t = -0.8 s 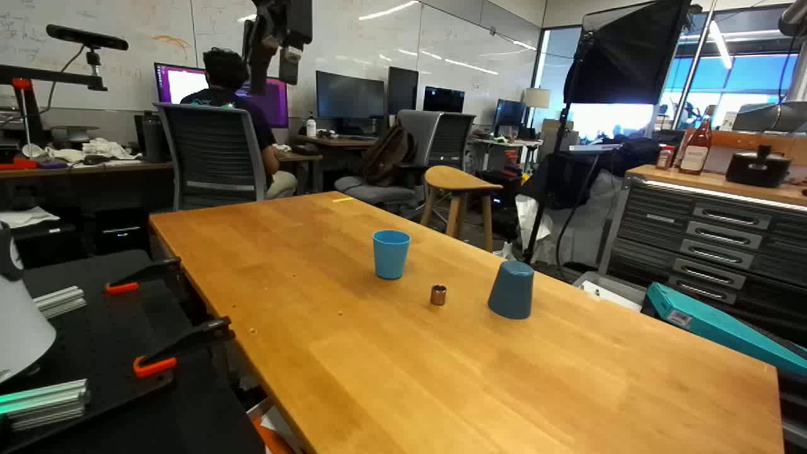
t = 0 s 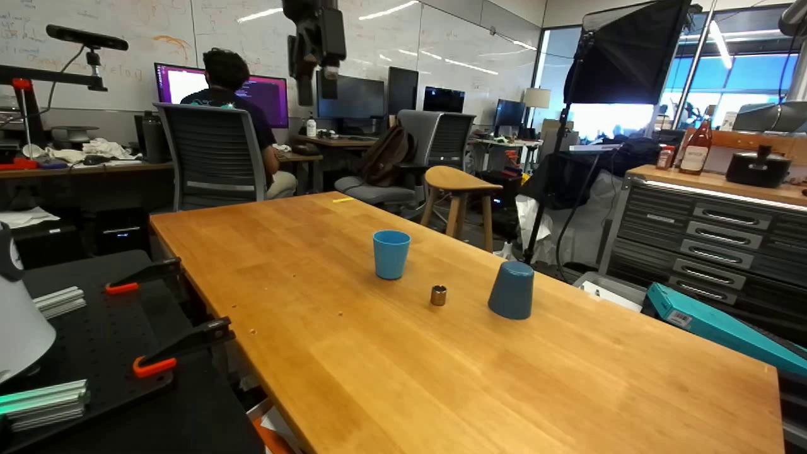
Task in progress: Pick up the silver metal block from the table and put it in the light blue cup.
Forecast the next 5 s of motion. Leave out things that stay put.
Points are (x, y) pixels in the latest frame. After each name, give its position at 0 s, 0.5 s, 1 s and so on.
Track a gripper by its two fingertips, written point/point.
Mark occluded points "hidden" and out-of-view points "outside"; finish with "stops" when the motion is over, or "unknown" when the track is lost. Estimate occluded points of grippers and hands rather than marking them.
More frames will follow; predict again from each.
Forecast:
small silver metal block: (438, 295) (438, 295) (438, 295) (438, 295) (438, 295) (438, 295) (438, 294) (439, 273) (438, 221) (412, 202) (399, 222)
gripper: (333, 100)/(310, 107) (423, 163)/(408, 158) (434, 199)/(423, 190) (444, 248)/(439, 233) (446, 279)/(444, 261) (438, 296)/(437, 278) (441, 305)/(441, 295) (437, 299)/(437, 292) (441, 230)/(440, 225) (411, 210)/(410, 205) (398, 232)/(397, 226)

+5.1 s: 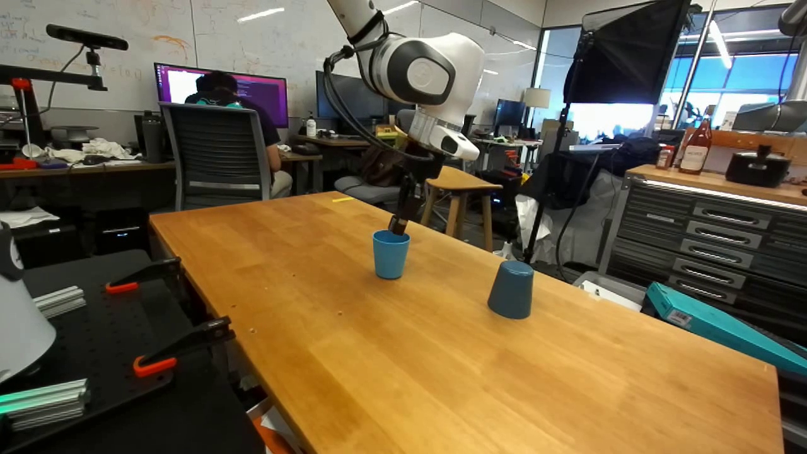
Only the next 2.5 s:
gripper: (398, 235)/(397, 229) (400, 246)/(398, 238) (406, 239)/(405, 235) (426, 200)/(424, 198) (438, 145)/(416, 141) (426, 131)/(391, 127)

